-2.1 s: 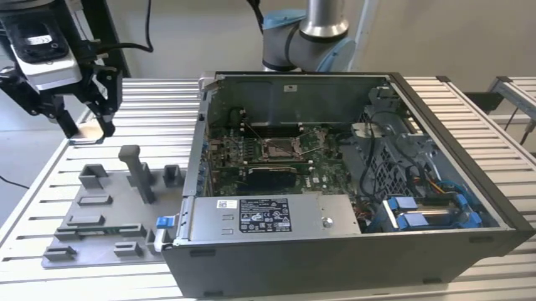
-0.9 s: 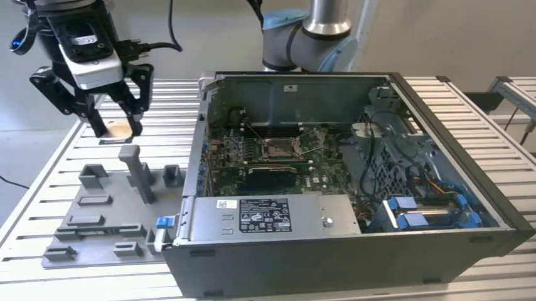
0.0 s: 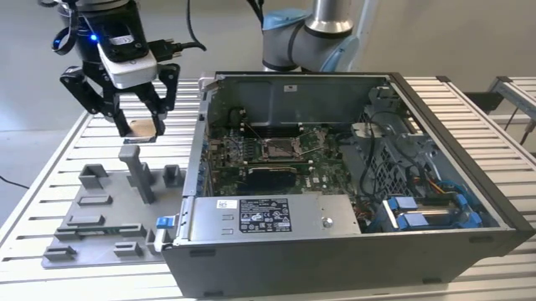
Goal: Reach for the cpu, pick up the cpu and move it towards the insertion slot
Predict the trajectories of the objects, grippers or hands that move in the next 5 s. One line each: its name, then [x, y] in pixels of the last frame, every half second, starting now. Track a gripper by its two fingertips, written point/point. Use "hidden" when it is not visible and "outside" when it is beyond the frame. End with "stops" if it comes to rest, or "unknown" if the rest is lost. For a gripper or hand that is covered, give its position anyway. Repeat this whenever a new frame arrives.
square metallic CPU: [142, 130] [153, 130] [166, 129] [181, 129] [196, 128] [212, 128] [227, 127] [241, 127] [252, 127] [265, 127] [277, 126]
gripper: [147, 134]/[147, 134] [157, 134]/[157, 134] [171, 134]/[171, 134] [185, 134]/[185, 134] [200, 134]/[200, 134] [215, 134]/[215, 134] [230, 134]/[230, 134] [244, 134]/[244, 134] [253, 134]/[253, 134] [266, 134]/[266, 134] [278, 134]/[278, 134]

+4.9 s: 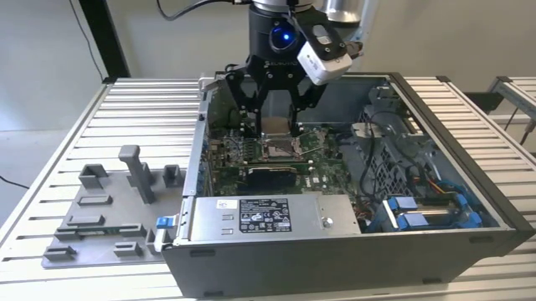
square metallic CPU: [276, 126] [285, 126] [291, 125] [292, 125] [293, 125] [293, 123] [292, 119] [291, 115] [290, 111] [289, 107] [287, 104]
gripper: [276, 134]/[276, 134] [286, 134]/[286, 134] [292, 134]/[292, 134] [294, 133]/[294, 133] [294, 133]/[294, 133] [293, 133]/[293, 133] [292, 128]/[292, 128] [291, 124]/[291, 124] [290, 119]/[290, 119] [289, 114]/[289, 114] [287, 110]/[287, 110]

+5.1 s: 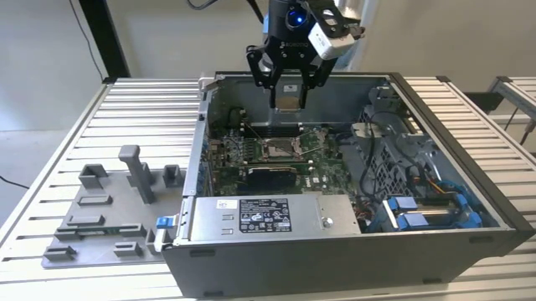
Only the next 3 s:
square metallic CPU: [287, 103] [287, 98] [286, 93] [286, 88] stops
gripper: [287, 109]/[287, 109] [286, 103]/[286, 103] [284, 96]/[284, 96] [285, 93]/[285, 93] stops

